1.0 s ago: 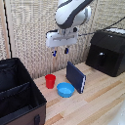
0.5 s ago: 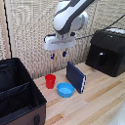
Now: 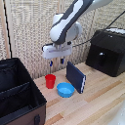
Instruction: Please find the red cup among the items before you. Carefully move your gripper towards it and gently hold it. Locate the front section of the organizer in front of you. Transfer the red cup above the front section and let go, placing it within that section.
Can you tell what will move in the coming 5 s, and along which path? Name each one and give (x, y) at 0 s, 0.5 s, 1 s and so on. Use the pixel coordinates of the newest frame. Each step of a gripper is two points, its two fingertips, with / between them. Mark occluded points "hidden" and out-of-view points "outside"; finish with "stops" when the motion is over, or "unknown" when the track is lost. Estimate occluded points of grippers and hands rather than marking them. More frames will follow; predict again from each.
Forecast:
red cup: (50, 81) (50, 81) (50, 81) (50, 82) (50, 78) (51, 67) (51, 56) (43, 49) (30, 50) (16, 64) (10, 89)
gripper: (62, 63)/(52, 65) (63, 71)/(53, 74) (62, 78)/(52, 81) (59, 83)/(52, 84) (55, 82)/(55, 82) (56, 68)/(56, 68) (56, 57)/(56, 57) (49, 51)/(49, 51) (37, 52)/(36, 52) (25, 64)/(24, 64) (17, 91)/(16, 92)

